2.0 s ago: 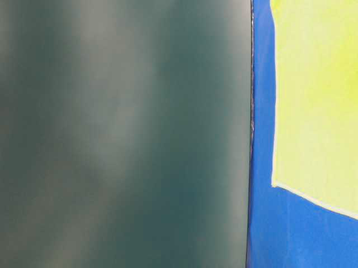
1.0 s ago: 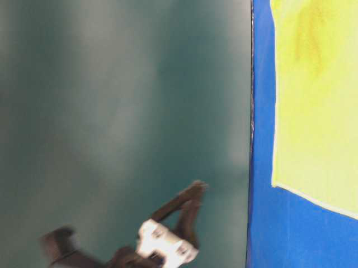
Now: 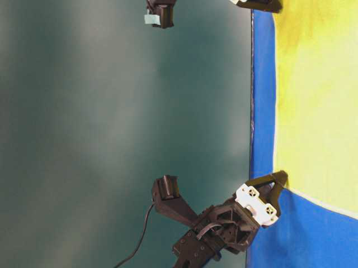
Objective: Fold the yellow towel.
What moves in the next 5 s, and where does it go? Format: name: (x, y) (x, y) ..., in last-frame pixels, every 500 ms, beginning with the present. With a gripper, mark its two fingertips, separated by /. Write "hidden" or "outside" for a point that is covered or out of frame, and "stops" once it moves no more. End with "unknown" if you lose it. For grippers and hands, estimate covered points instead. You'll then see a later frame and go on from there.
yellow towel: (319, 100) (319, 100) (309, 99) (309, 99) (319, 102) (329, 104) (337, 106) (337, 106) (337, 106) (329, 110) (321, 114)
robot's left gripper: (272, 185)/(292, 171) (283, 177)/(285, 175) (254, 175)/(256, 173) (259, 175)/(262, 174) (334, 220)/(340, 223) outside (343, 206)/outside (275, 185)/(299, 194) (309, 187)/(335, 190) (318, 191)/(334, 192) (327, 195)/(331, 196)
robot's right gripper: (287, 12)/(270, 2) (280, 12)/(274, 8) (252, 10)/(247, 6) (262, 2)/outside outside outside outside outside outside outside outside

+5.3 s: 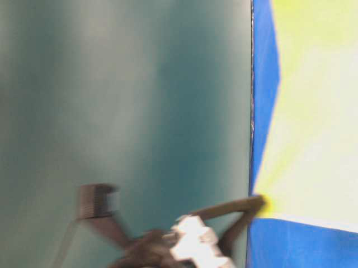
yellow towel: (315, 116) (266, 110) (249, 100) (239, 78) (239, 44) (238, 10) (298, 32) (320, 72) (320, 93) (319, 107) (319, 107)
robot's left gripper: (265, 198)/(268, 198) (195, 210)/(196, 211) (195, 206)/(196, 208) (168, 111)/(169, 112) (167, 11)/(168, 8) outside outside outside outside (327, 130)/outside (207, 181)/(219, 201)
robot's right gripper: outside outside outside (164, 49)/(165, 43) (163, 68)/(163, 62) (174, 9)/(174, 4) (210, 64)/(208, 59) (221, 117)/(218, 111) (224, 118)/(222, 111) (224, 124)/(218, 104) (169, 86)/(170, 70)

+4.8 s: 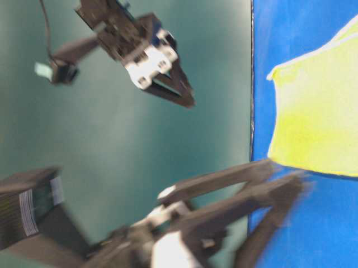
yellow towel: (319, 107) (319, 107) (319, 107) (319, 107) (319, 107) (319, 107) (319, 106) (315, 104) (303, 100) (297, 96) (320, 91)
robot's left gripper: (273, 164)/(307, 186) (145, 208)/(144, 224) (150, 224)/(151, 237) (159, 209)/(162, 212) (235, 169)/(249, 156) (272, 155)/(288, 139) (288, 144)/(291, 141) (265, 143)/(268, 141) (248, 138)/(251, 136) (240, 143)/(243, 143) (340, 156)/(348, 157)
robot's right gripper: (190, 108)/(188, 89) (145, 40)/(149, 31) (152, 13)/(156, 8) (169, 35)/(171, 26) (244, 82)/(235, 67) (290, 88)/(277, 71) (290, 85)/(285, 78) (271, 82)/(268, 75) (256, 77)/(253, 70) (235, 53)/(233, 49) (312, 34)/(304, 36)

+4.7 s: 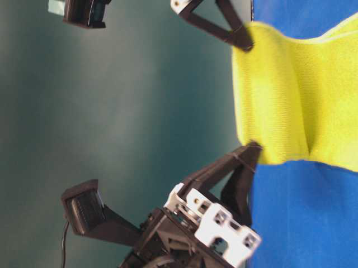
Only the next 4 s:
yellow towel: (302, 94) (331, 89) (331, 91) stops
robot's left gripper: (266, 151)/(271, 151) outside outside (335, 160)/outside (162, 225)/(174, 266) outside outside outside outside
robot's right gripper: (258, 42)/(254, 41) (343, 35)/(333, 37) outside/(346, 31) outside/(344, 18) outside/(159, 10) outside outside outside outside

